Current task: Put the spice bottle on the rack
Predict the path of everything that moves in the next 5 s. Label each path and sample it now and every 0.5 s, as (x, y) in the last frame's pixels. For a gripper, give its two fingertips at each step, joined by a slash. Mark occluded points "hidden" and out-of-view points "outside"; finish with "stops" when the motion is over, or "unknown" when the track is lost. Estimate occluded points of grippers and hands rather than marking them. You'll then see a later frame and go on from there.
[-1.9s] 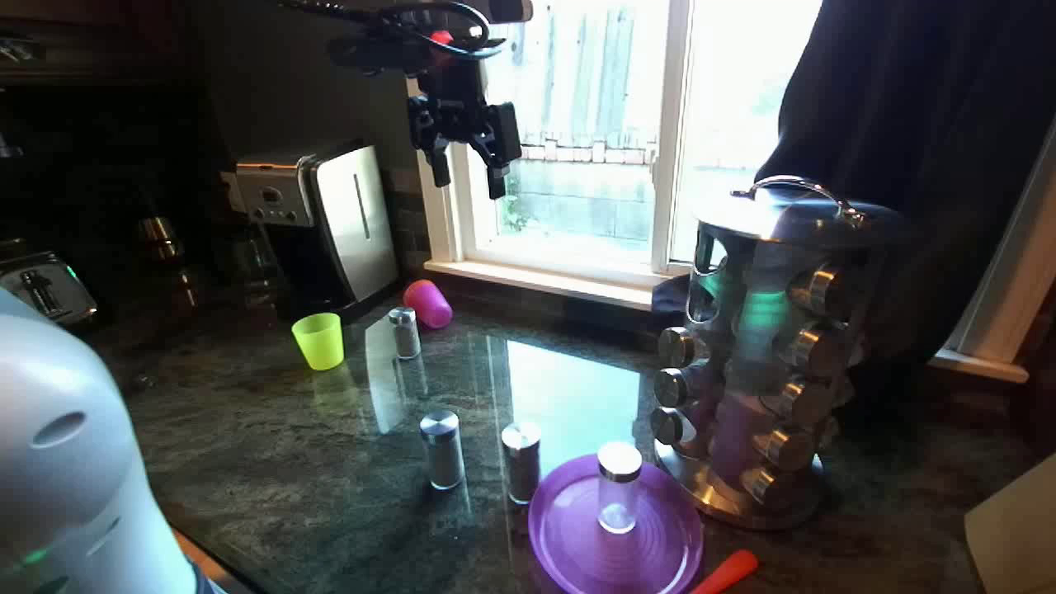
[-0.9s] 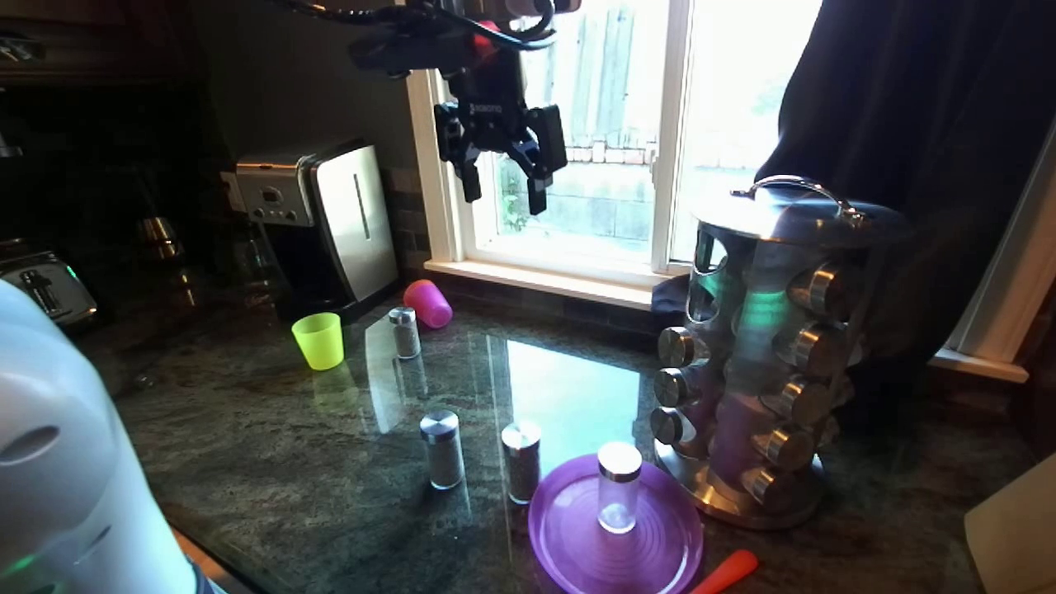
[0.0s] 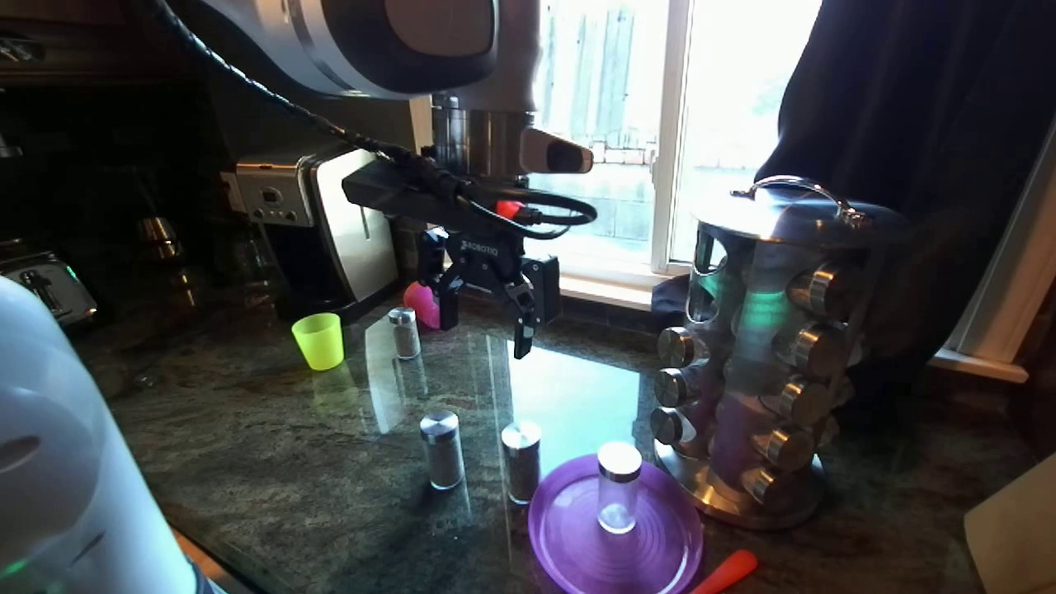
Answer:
gripper: (521, 355)/(452, 330) (585, 331)/(516, 314) (599, 394)/(530, 367) (562, 428)/(496, 394) (567, 421)/(501, 390) (570, 425)/(505, 395) (560, 450)/(496, 418) (563, 440)/(500, 416) (548, 455)/(505, 438) (543, 463)/(501, 446) (539, 464)/(506, 451)

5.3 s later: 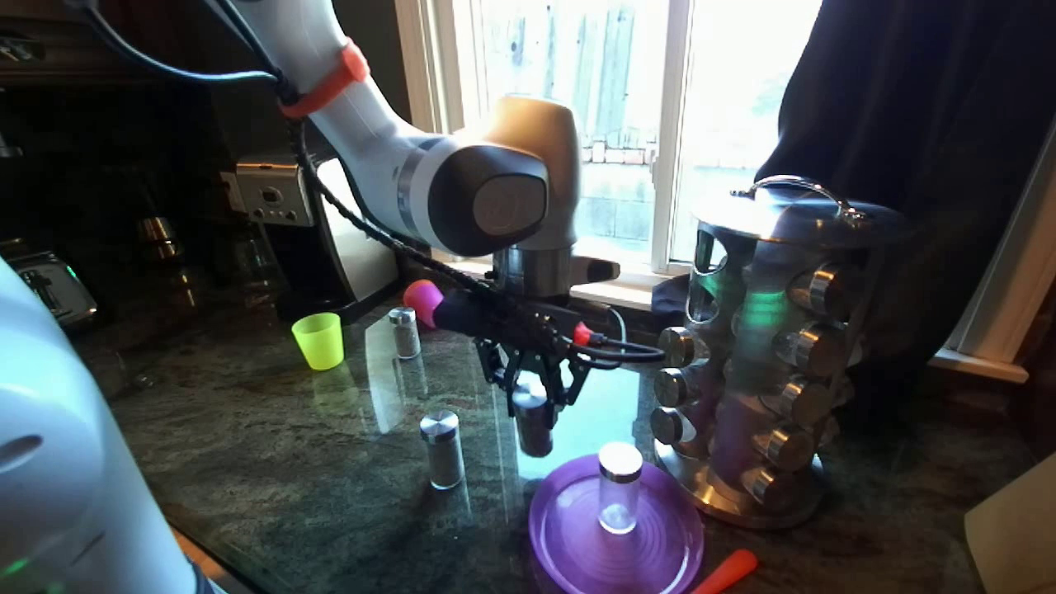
filled glass spice bottle with silver lid: (531, 417) (566, 336) (586, 302) (593, 291) (605, 252) (607, 239) (617, 232) (645, 244) (669, 257) (666, 275) (663, 294)
gripper: (548, 426)/(515, 416) (580, 326)/(546, 321) (602, 315)/(567, 311) (611, 297)/(577, 296) (625, 242)/(593, 245) (627, 237)/(595, 242) (624, 216)/(594, 224) (661, 213)/(626, 227) (689, 250)/(648, 264) (685, 266)/(645, 281) (678, 284)/(640, 299)

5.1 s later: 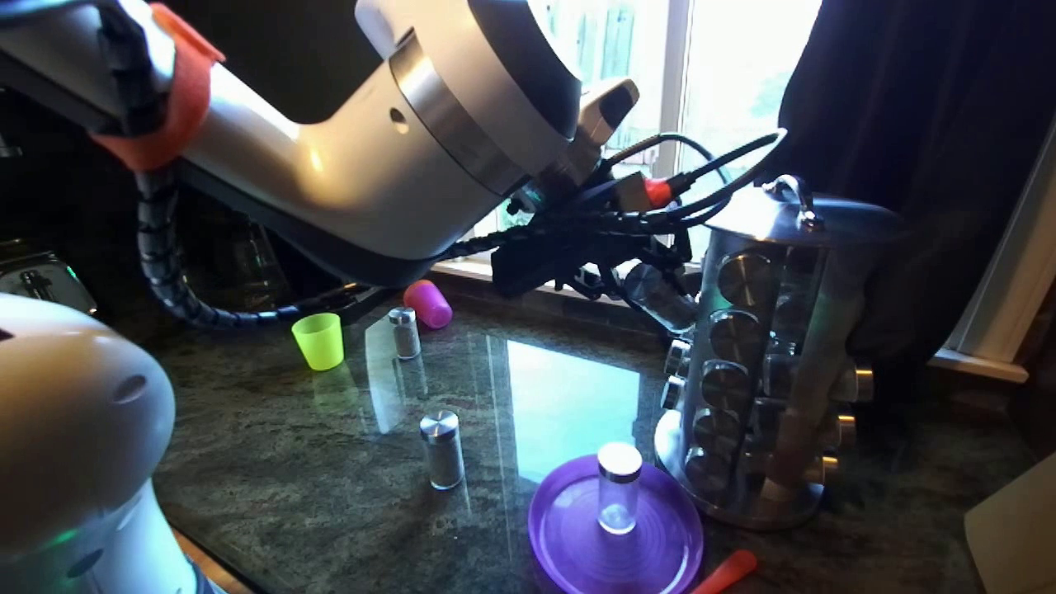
filled glass spice bottle with silver lid: (662, 299) (657, 296) (652, 294) (647, 280) (637, 240) (618, 253) (613, 261) (612, 269) (624, 274) (631, 266) (647, 270)
gripper: (678, 288)/(640, 303) (677, 290)/(640, 307) (683, 285)/(646, 305) (657, 268)/(625, 291) (647, 215)/(627, 246) (621, 235)/(606, 266) (620, 243)/(604, 275) (610, 247)/(595, 279) (622, 254)/(605, 284) (631, 250)/(614, 278) (647, 246)/(633, 275)

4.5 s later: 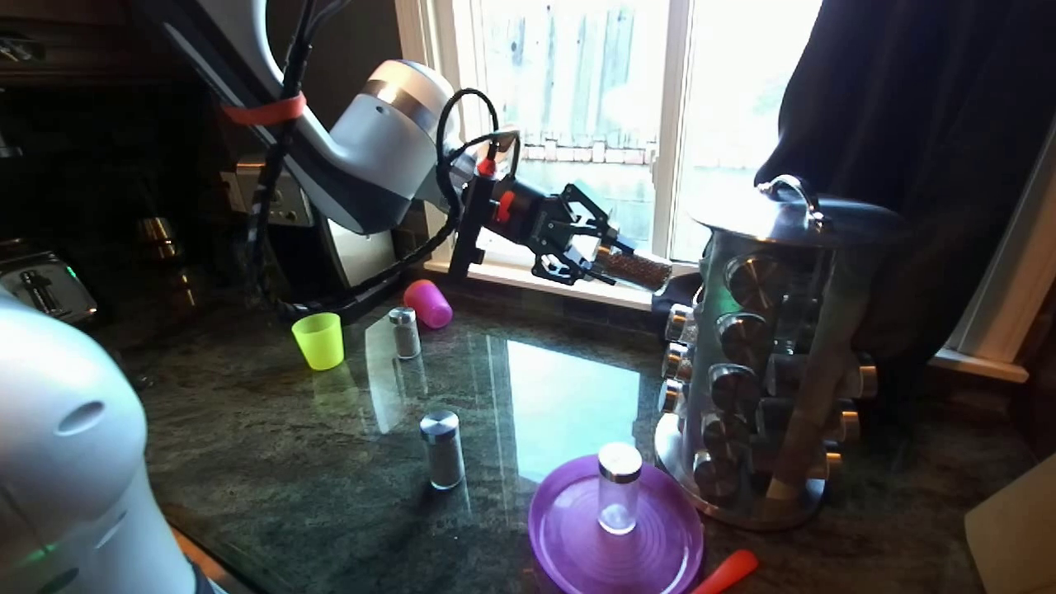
filled glass spice bottle with silver lid: (632, 266) (648, 271) (657, 273) (662, 274) (667, 276) (668, 276) (672, 274) (685, 268) (694, 266) (687, 269) (673, 273)
gripper: (632, 249)/(616, 277) (648, 247)/(633, 276) (659, 256)/(645, 285) (665, 255)/(650, 283) (665, 257)/(652, 285) (664, 258)/(652, 286) (669, 255)/(656, 283) (682, 251)/(668, 278) (696, 247)/(680, 275) (694, 248)/(678, 276) (676, 252)/(662, 280)

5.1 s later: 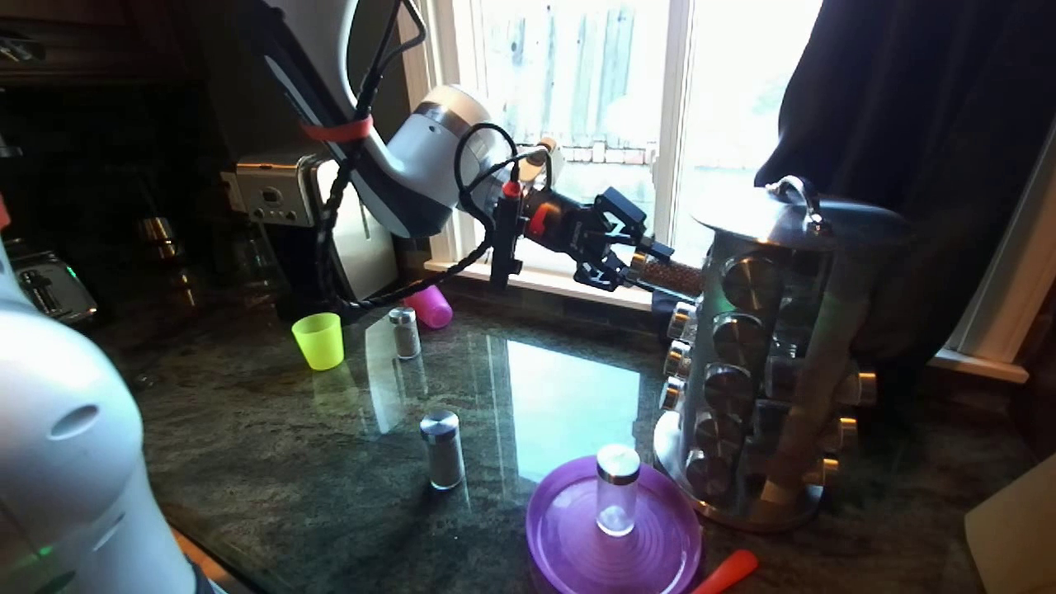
filled glass spice bottle with silver lid: (670, 274) (664, 276) (669, 275) (673, 274) (674, 273) (675, 273) (674, 273) (676, 276) (689, 277) (701, 279) (701, 279)
gripper: (669, 255)/(656, 282) (663, 257)/(651, 284) (667, 256)/(656, 285) (670, 255)/(659, 285) (671, 255)/(660, 284) (676, 253)/(665, 280) (673, 254)/(663, 282) (673, 257)/(663, 286) (682, 258)/(672, 287) (705, 259)/(693, 288) (709, 247)/(687, 298)

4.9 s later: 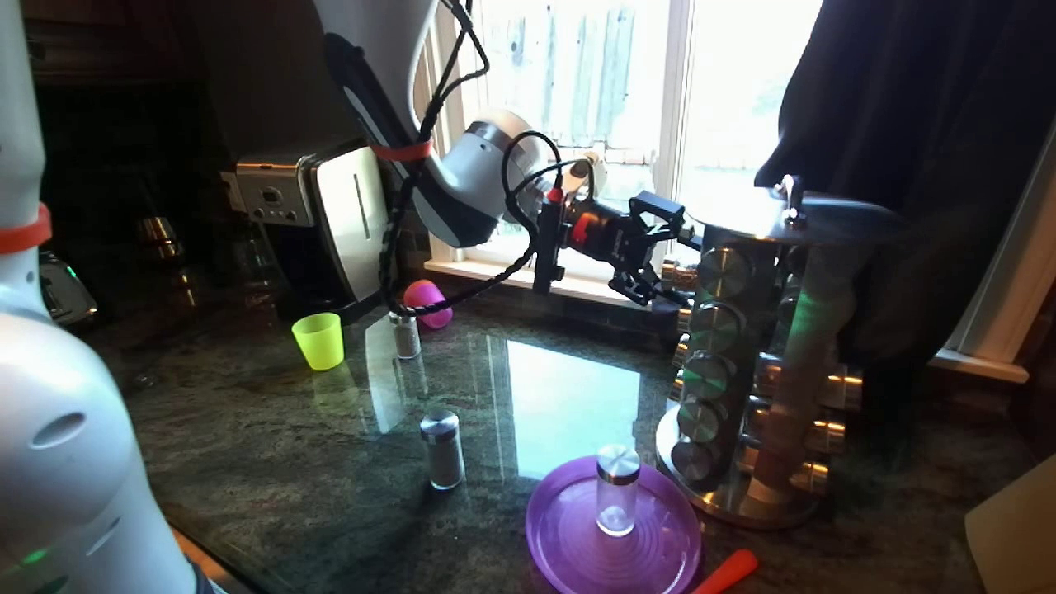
gripper: (709, 249)/(688, 297) (714, 245)/(690, 300) (713, 243)/(687, 298) (714, 242)/(686, 297) (704, 250)/(672, 299) (698, 236)/(668, 287) (672, 237)/(660, 266) (654, 260)/(654, 260) (661, 258)/(661, 259) (669, 260)/(669, 261) (677, 255)/(677, 256)

